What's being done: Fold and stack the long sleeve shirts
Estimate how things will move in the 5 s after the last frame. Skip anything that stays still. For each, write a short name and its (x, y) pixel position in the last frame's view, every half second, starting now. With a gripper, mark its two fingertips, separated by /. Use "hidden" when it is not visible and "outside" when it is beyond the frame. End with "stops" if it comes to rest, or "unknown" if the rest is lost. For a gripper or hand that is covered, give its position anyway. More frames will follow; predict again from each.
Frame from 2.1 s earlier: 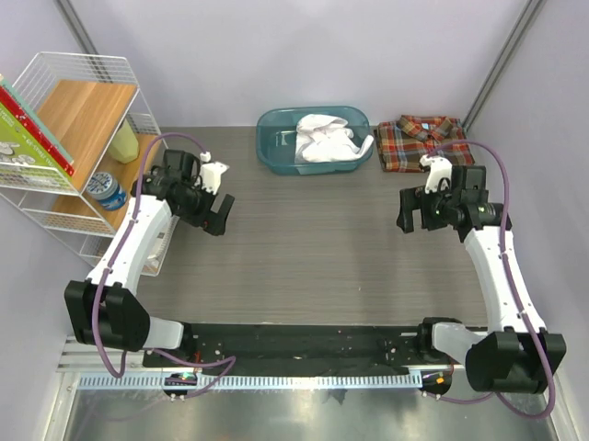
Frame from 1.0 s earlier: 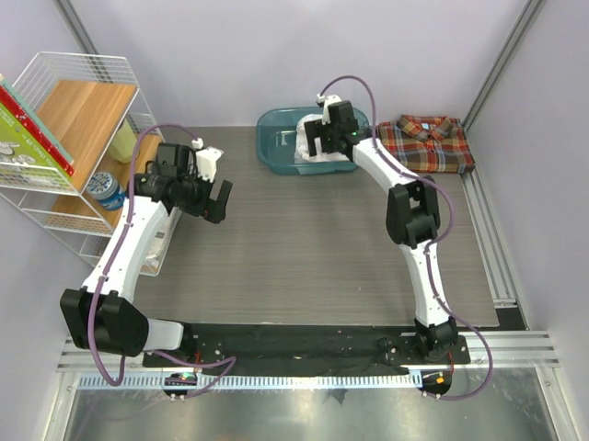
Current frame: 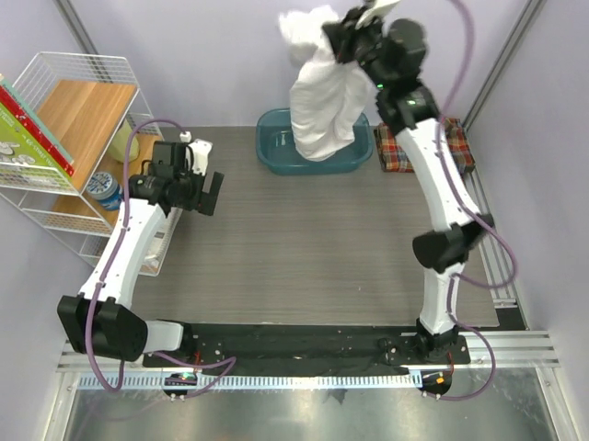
white long sleeve shirt: (325, 87) (350, 146) (331, 280) (331, 277) (331, 270) (333, 239) (325, 247) (318, 252) (318, 252) (315, 256) (308, 259)
robot's left gripper: (180, 196)/(213, 206) (183, 190)/(216, 198) (236, 223)/(252, 250) (258, 231)/(266, 257) (221, 257)/(222, 259) (226, 266)/(227, 274) (227, 218)/(236, 228) (240, 205)/(250, 216) (252, 192)/(258, 204) (240, 241)/(241, 244) (229, 204)/(236, 213)
robot's right gripper: (324, 26)/(325, 25) (351, 50)/(369, 43) (389, 227)/(417, 219) (379, 252)/(402, 251) (392, 202)/(392, 202) (395, 111)/(395, 111) (344, 220)/(351, 212) (394, 223)/(405, 216) (397, 229)/(414, 223) (398, 223)/(400, 222) (393, 207)/(393, 207)

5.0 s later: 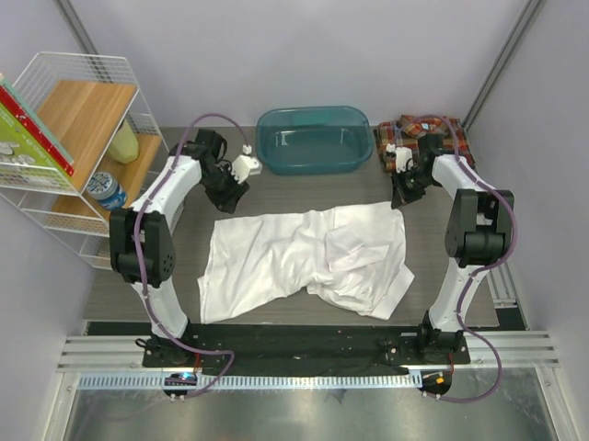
white long sleeve shirt: (307, 259) (307, 259) (307, 259) (308, 237) (308, 197) (308, 158) (373, 188) (365, 219) (314, 242) (318, 266) (318, 265)
robot's left gripper: (229, 204)/(236, 213) (226, 223)/(230, 232) (223, 221)/(227, 230) (215, 219)/(219, 228) (221, 226)/(221, 226) (205, 134)/(205, 134) (154, 141)/(154, 141) (95, 82)/(96, 82) (215, 183)/(216, 183) (204, 162)/(223, 175) (259, 237)/(267, 259)
robot's right gripper: (393, 207)/(393, 207) (394, 206)/(394, 206) (394, 205)/(394, 205) (394, 205)/(394, 205) (394, 193)/(394, 193) (436, 100)/(436, 100) (555, 100)/(555, 100) outside (407, 164)/(409, 164) (404, 164)/(427, 155) (415, 251)/(432, 250)

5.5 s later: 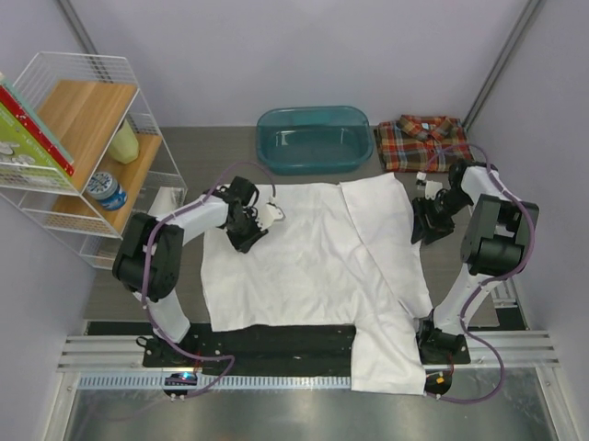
robot's left gripper: (244, 247)/(247, 252) (237, 236)/(242, 245) (237, 233)/(243, 243) (245, 198)/(259, 218) (302, 199)/(315, 227) (297, 219)/(297, 220) (282, 217)/(290, 229) (280, 230)/(286, 242) (267, 232)/(273, 243) (247, 238)/(252, 246) (256, 237)/(262, 248)
robot's right gripper: (413, 243)/(425, 244) (413, 278)/(426, 279) (418, 293)/(419, 293) (400, 233)/(400, 233) (332, 219)/(332, 219) (349, 222)/(357, 221) (412, 255)/(421, 259) (409, 267)/(413, 272) (409, 267)/(409, 267) (437, 259)/(437, 259) (434, 252)/(445, 253)

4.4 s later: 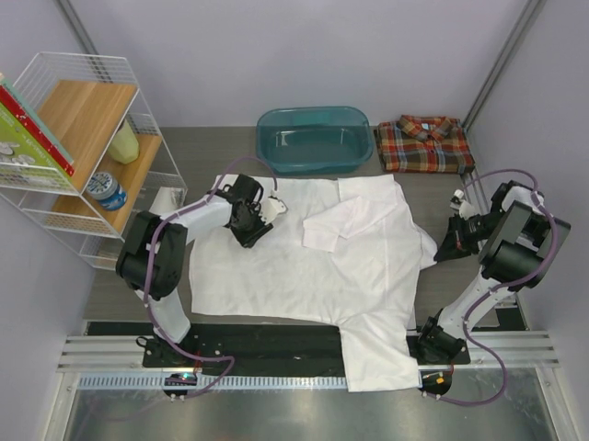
robot's left gripper: (247, 238)/(252, 246) (253, 238)/(259, 250) (262, 237)/(269, 249) (246, 210)/(260, 223) (236, 195)/(252, 207) (234, 166)/(243, 176) (226, 175)/(232, 182) (227, 171)/(232, 177) (229, 175)/(229, 176) (230, 165)/(230, 165) (222, 180)/(223, 180)
robot's right gripper: (435, 259)/(435, 259) (435, 256)/(446, 258) (387, 240)/(396, 236) (343, 218)/(357, 215) (334, 215)/(345, 217) (341, 214)/(341, 214) (344, 198)/(344, 198) (348, 181)/(348, 181) (353, 169)/(353, 169) (362, 144)/(362, 144) (371, 151)/(371, 151)

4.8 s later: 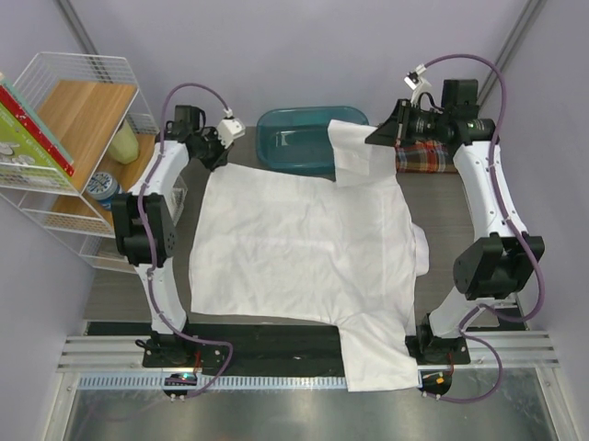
white long sleeve shirt: (312, 250) (313, 260) (313, 268) (312, 272) stops
robot's left gripper: (227, 163)/(227, 163) (218, 187)/(218, 187) (216, 218)/(216, 218) (215, 224)/(215, 224) (215, 237)/(215, 237) (218, 213)/(226, 241) (249, 187)/(259, 227) (320, 238)/(326, 274) (337, 248)/(342, 271) (345, 252)/(347, 267) (348, 249)/(349, 263)
robot's right gripper: (366, 141)/(366, 141) (376, 172)/(376, 172) (379, 220)/(379, 220) (380, 239)/(380, 239) (381, 226)/(381, 226) (377, 242)/(377, 242) (363, 228)/(363, 228) (358, 220)/(358, 220) (372, 230)/(372, 230) (375, 234)/(375, 234) (375, 238)/(375, 238)

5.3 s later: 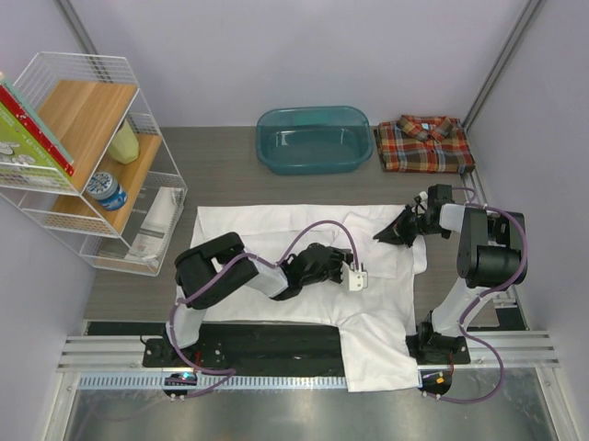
robot's left gripper: (350, 250)/(350, 260) (355, 251)/(355, 251) (354, 249)/(354, 249) (350, 259)/(350, 259) (334, 294)/(334, 295) (311, 318)/(310, 319) (311, 324)/(311, 324) (319, 262)/(319, 262) (292, 227)/(292, 227) (299, 234)/(299, 234) (300, 234)/(300, 234)
robot's right gripper: (375, 239)/(375, 239) (374, 239)/(374, 239) (372, 229)/(383, 240) (387, 232)/(408, 233) (390, 196)/(402, 196) (384, 201)/(393, 202) (385, 214)/(391, 214) (386, 224)/(393, 224) (365, 213)/(380, 211) (326, 228)/(336, 202) (308, 237)/(310, 224)

